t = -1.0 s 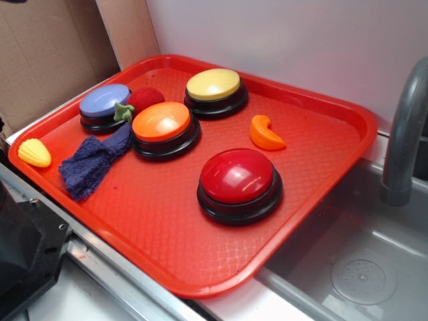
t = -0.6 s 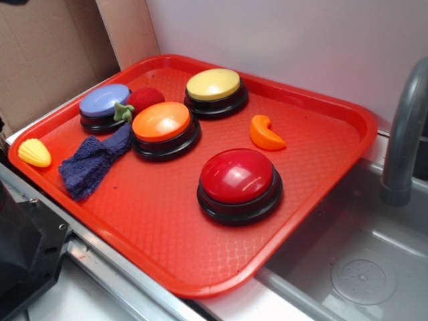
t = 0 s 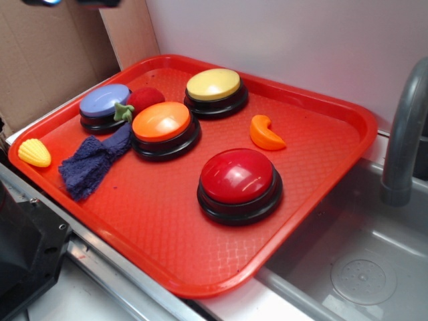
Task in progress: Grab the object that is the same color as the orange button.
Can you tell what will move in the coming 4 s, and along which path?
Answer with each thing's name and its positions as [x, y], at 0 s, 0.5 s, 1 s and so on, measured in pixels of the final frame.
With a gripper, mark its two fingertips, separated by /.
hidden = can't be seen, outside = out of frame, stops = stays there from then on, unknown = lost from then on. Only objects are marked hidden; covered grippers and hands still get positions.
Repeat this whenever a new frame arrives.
orange toy fruit slice: [265, 134] [265, 134] [265, 134] [265, 134] [265, 135] [264, 135] [260, 136] [256, 133] [243, 124]
robot's right gripper: [62, 11]/[111, 11] [160, 50]/[215, 52] [211, 80]/[265, 81] [235, 109]/[285, 106] [240, 130]/[288, 128] [242, 134]/[289, 134] [249, 134]/[276, 134] [244, 137]/[270, 138] [218, 100]/[244, 101]

